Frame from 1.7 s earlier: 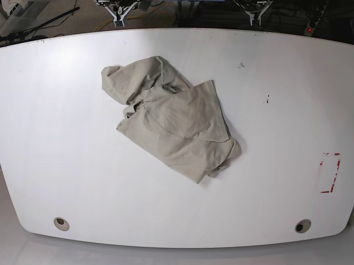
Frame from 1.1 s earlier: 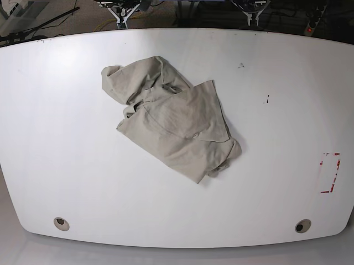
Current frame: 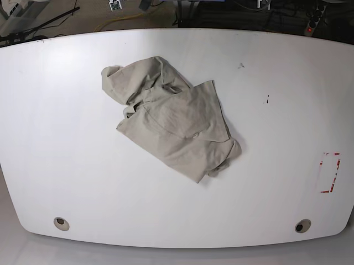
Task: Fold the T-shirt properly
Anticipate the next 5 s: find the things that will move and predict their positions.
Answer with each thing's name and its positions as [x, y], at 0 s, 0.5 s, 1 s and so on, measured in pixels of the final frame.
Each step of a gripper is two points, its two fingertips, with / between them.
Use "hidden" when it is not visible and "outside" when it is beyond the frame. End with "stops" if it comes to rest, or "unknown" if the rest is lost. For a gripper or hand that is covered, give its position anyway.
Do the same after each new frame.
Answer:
beige T-shirt: [172, 118] [172, 118] [172, 118] [172, 118] [172, 118] [172, 118] [172, 118] [171, 120] [170, 123] [169, 125] [174, 123]
robot's left gripper: outside outside [282, 18]/[260, 15] [284, 44]/[259, 42] [290, 64]/[261, 61] [292, 69]/[264, 64] [292, 68]/[264, 63] [291, 65]/[263, 60] [291, 67]/[263, 62] [291, 69]/[263, 64] [292, 73]/[264, 68]
robot's right gripper: outside outside [114, 14]/[110, 15] [112, 51]/[108, 52] [125, 76]/[114, 80] [152, 96]/[136, 104] [161, 94]/[150, 107] [157, 109]/[145, 122] [154, 116]/[143, 127] [152, 125]/[151, 125] [165, 135]/[164, 135]

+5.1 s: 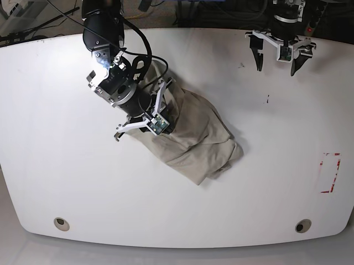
beige T-shirt: [175, 122] [177, 123] [178, 123] [178, 123] [178, 123] [178, 123] [179, 123] [179, 124] [174, 141] [163, 166] [159, 186]
robot's left gripper: [292, 73]/[264, 68] [292, 78]/[264, 75] [288, 85]/[259, 81] [289, 85]/[261, 81] [287, 84]/[258, 80] [286, 83]/[258, 79] [286, 83]/[258, 79] [284, 83]/[256, 79] [273, 94]/[244, 88] [253, 104]/[224, 96] [244, 113]/[217, 104]
robot's right gripper: [166, 134]/[166, 134] [170, 142]/[160, 151] [148, 142]/[132, 154] [145, 118]/[132, 131] [154, 122]/[141, 135] [153, 133]/[142, 143] [161, 138]/[160, 139] [158, 159]/[158, 160] [145, 238]/[144, 239] outside outside

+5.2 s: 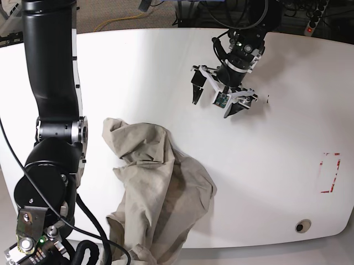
beige T-shirt: [158, 194] [157, 197] [156, 198] [154, 198] [153, 195] [164, 181] [191, 190] [207, 204] [212, 194] [208, 160] [207, 137]
robot's left gripper: [227, 120]/[200, 109] [196, 136]/[172, 124] [179, 150]/[156, 139] [169, 154]/[158, 150] [159, 137]/[158, 137] [216, 150]/[215, 150] [276, 181]/[275, 181] [353, 218]/[352, 218] [341, 203]/[340, 203] [317, 151]/[316, 151] [302, 106]/[301, 106]
robot's right gripper: outside outside outside outside outside outside outside outside outside [70, 213]/[69, 214] [71, 148]/[70, 148]

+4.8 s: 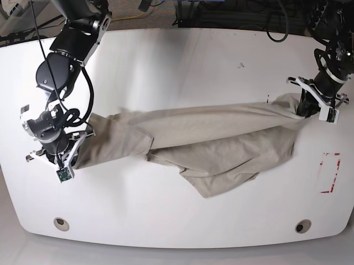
beige T-shirt: [205, 142] [209, 128] [205, 119] [198, 113] [194, 112] [194, 112] [196, 113] [204, 121] [213, 129] [203, 167] [198, 166]
robot's left gripper: [304, 123]/[303, 122] [304, 91]/[303, 91] [303, 80]/[302, 80] [308, 81]/[285, 69] [320, 136]/[296, 132] [302, 151]/[282, 150] [280, 149]/[261, 148] [274, 142]/[274, 142] [306, 166]/[305, 166] [336, 208]/[336, 208] [341, 205]/[341, 205]
robot's right gripper: [71, 168]/[70, 169] [65, 121]/[65, 121] [65, 97]/[65, 97] [60, 84]/[59, 84] [60, 85]/[59, 85] [63, 89]/[63, 89] [63, 89]/[62, 89] [63, 105]/[62, 105] [65, 158]/[64, 158] [48, 222]/[47, 223] [57, 215]/[56, 215]

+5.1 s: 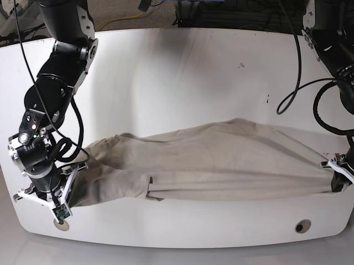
beige T-shirt: [198, 163] [203, 139] [209, 121] [209, 109] [209, 107] [209, 108] [209, 108] [210, 108] [211, 116] [210, 154] [209, 192]
robot's left gripper: [337, 194]/[337, 194] [320, 137]/[320, 137] [330, 92]/[330, 92] [328, 80]/[313, 75] [335, 123]/[311, 116] [320, 149]/[299, 146] [304, 147]/[285, 146] [291, 148]/[281, 147] [288, 149]/[287, 148] [314, 178]/[313, 178] [343, 228]/[342, 228]
robot's right gripper: [61, 203]/[60, 203] [75, 145]/[74, 145] [85, 106]/[85, 106] [93, 90]/[92, 90] [93, 91]/[93, 91] [93, 93]/[92, 93] [96, 95]/[95, 95] [96, 96]/[96, 96] [95, 105]/[95, 105] [74, 158]/[73, 158] [53, 225]/[52, 225]

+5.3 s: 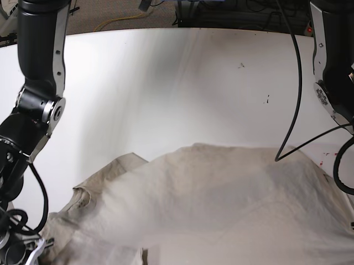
beige T-shirt: [209, 215] [206, 191] [204, 167] [201, 142] [201, 129] [202, 116] [202, 108] stops
robot's left gripper: outside outside [342, 185]/[341, 184] [327, 112]/[326, 112] [329, 86]/[328, 86] [333, 81]/[329, 80] [344, 67]/[328, 60] [339, 68]/[323, 59] [338, 61]/[323, 56] [329, 51]/[314, 45] [325, 50]/[309, 44]
robot's right gripper: outside outside [57, 184]/[57, 184] [75, 120]/[75, 120] [96, 79]/[96, 80] [100, 63]/[100, 63] [99, 61]/[99, 61] [99, 61]/[99, 61] [99, 62]/[99, 62] [79, 71]/[71, 69] [92, 58]/[87, 54]

